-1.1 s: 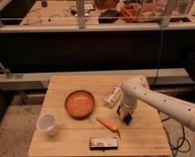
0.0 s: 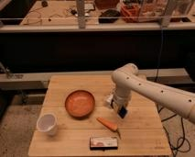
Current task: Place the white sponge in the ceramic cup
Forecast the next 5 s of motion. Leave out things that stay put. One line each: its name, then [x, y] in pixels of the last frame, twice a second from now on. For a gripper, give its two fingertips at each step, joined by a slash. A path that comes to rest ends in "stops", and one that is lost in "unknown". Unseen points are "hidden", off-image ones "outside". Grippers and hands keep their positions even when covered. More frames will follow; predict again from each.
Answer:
blue and white sponge: [119, 110] [114, 108] [110, 106] [106, 105] [102, 103] [98, 102] [92, 102] [85, 102] [78, 102] [70, 103] [63, 106]
robot's right gripper: [121, 113]/[120, 113] [117, 111]/[115, 112] [115, 109]/[113, 110] [109, 108]/[108, 109] [105, 107]/[104, 108] [99, 105]/[97, 106] [93, 104]/[92, 106] [86, 104]/[84, 106] [79, 105]/[78, 106] [73, 105]/[72, 107] [66, 108]/[65, 110]

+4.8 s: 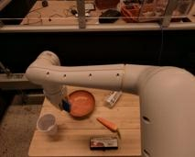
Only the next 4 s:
blue and white sponge: [65, 104] [60, 107] [57, 110] [54, 112] [52, 114] [51, 115] [48, 117] [48, 120] [49, 123]
robot's right gripper: [67, 108]/[66, 109] [63, 110]/[61, 112] [60, 113]/[59, 115] [56, 115]/[55, 117] [54, 116]/[53, 118] [54, 116]/[51, 120] [54, 114]/[48, 125] [55, 110]/[41, 130] [55, 108]/[40, 131]

